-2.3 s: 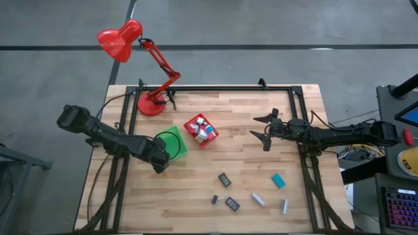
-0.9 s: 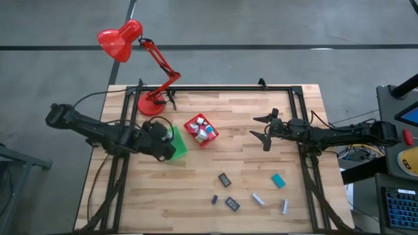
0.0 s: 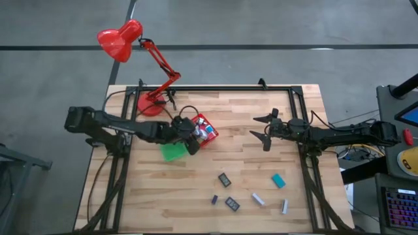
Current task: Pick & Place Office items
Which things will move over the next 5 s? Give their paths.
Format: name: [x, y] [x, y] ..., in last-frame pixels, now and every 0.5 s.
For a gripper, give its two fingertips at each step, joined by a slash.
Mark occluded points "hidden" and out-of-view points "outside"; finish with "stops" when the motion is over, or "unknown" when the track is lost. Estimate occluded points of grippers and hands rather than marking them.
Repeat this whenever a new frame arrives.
robot's left gripper: [196, 130]/[200, 135] [197, 132]/[200, 137] [196, 132]/[200, 138] [196, 130]/[201, 138] [194, 126]/[199, 134] [197, 127]/[202, 136] [202, 135]/[205, 144] [210, 148]/[212, 158] [212, 165]/[215, 175] [205, 182]/[207, 193] [200, 195]/[204, 207]

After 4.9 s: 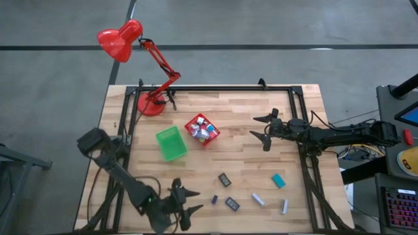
small dark blue eraser: [215, 199] [215, 199] [215, 199] [215, 199] [215, 199] [215, 199] [215, 199] [216, 199] [215, 197] [204, 185] [193, 174]
robot's left gripper: [200, 193]/[204, 205] [204, 205]/[209, 216] [207, 202]/[213, 213] [210, 197]/[216, 206] [212, 196]/[219, 205] [214, 199]/[220, 207] [215, 199]/[218, 204] [215, 200]/[217, 203] [215, 199]/[217, 202] [208, 189]/[211, 192] [193, 174]/[196, 176]

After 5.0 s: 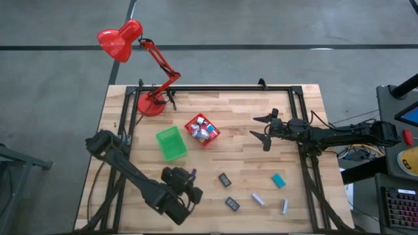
small dark blue eraser: [193, 174] [184, 159] [174, 144] [172, 144] [172, 145] [172, 145] [171, 144] [171, 143] hidden hidden hidden
robot's left gripper: [193, 174]/[196, 176] [176, 151]/[179, 153] [172, 142]/[174, 143] [171, 145]/[173, 146] [171, 145]/[173, 146] [169, 145]/[175, 147] [171, 140]/[177, 144] [187, 147]/[192, 154] [208, 177]/[204, 185] [219, 178]/[213, 186] [225, 178]/[219, 186]

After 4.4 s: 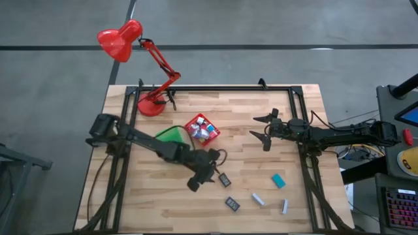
robot's left gripper: [219, 174]/[214, 182] [224, 179]/[218, 187] [225, 174]/[219, 181] [228, 175]/[222, 181] [227, 176]/[221, 182] [226, 177]/[220, 183] [227, 177]/[221, 183] [225, 178]/[219, 184] stops

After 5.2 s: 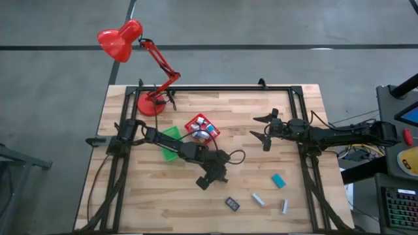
black rectangular eraser: [221, 178] [222, 177] [215, 157] [194, 141] [174, 139] [166, 142] [167, 143] [171, 145] [175, 148] stops
robot's left gripper: [223, 177]/[221, 180] [224, 176]/[223, 178] [218, 156]/[217, 158] [195, 143]/[195, 146] [174, 138]/[175, 140] [166, 142]/[167, 144] [167, 137]/[168, 139] [169, 139]/[171, 141] [170, 141]/[171, 143] [169, 141]/[173, 144] [168, 138]/[172, 142]

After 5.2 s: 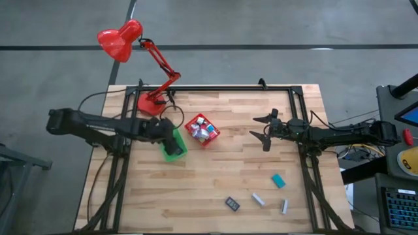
robot's left gripper: [171, 133]/[174, 138] [187, 133]/[189, 139] [214, 163]/[213, 171] [231, 188]/[227, 195] [234, 199]/[230, 206] [232, 200]/[228, 207] [231, 199]/[227, 206] [231, 199]/[227, 205] [233, 196]/[227, 207] stops

